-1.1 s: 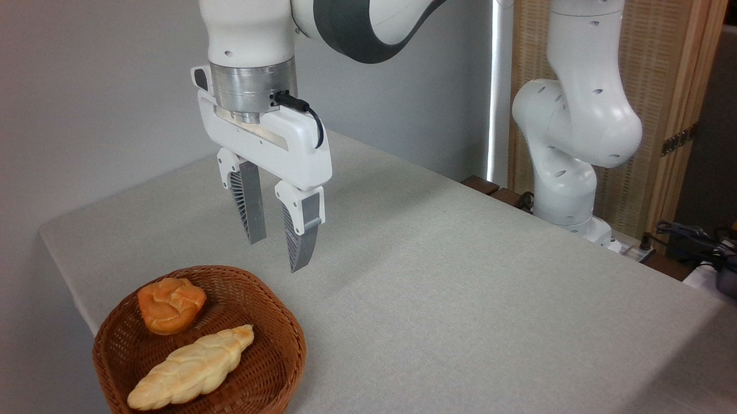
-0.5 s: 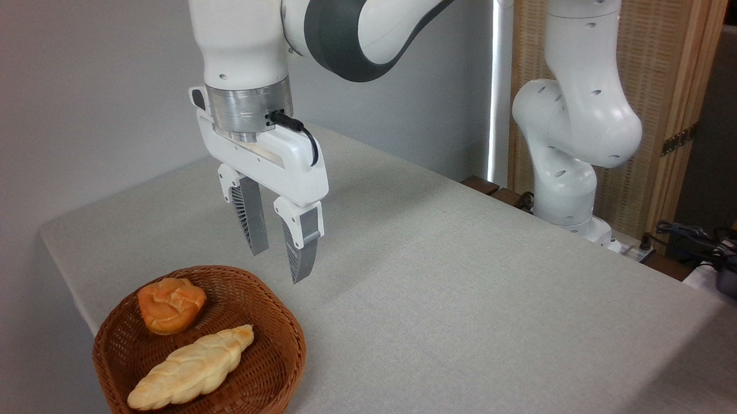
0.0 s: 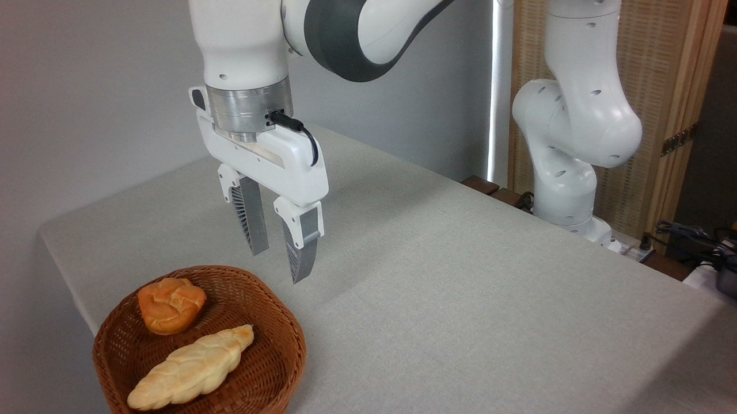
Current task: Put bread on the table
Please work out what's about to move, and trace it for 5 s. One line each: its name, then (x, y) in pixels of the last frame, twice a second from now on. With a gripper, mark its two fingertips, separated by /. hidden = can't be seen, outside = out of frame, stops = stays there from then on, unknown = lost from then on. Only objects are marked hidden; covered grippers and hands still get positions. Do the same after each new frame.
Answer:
round orange-brown bread roll: (172, 306) (172, 306) (172, 306) (172, 306) (172, 306) (169, 306) (166, 307) (161, 306) (160, 289) (219, 258) (300, 247)
robot gripper: (260, 252)/(301, 279) (260, 252)/(301, 279) (231, 262)/(272, 291) (181, 278)/(224, 311) (149, 293)/(196, 325) (143, 298)/(186, 327) (144, 302)/(180, 325) (140, 302)/(172, 322) (140, 282)/(171, 302) (199, 246)/(228, 268) (283, 236)/(306, 257)

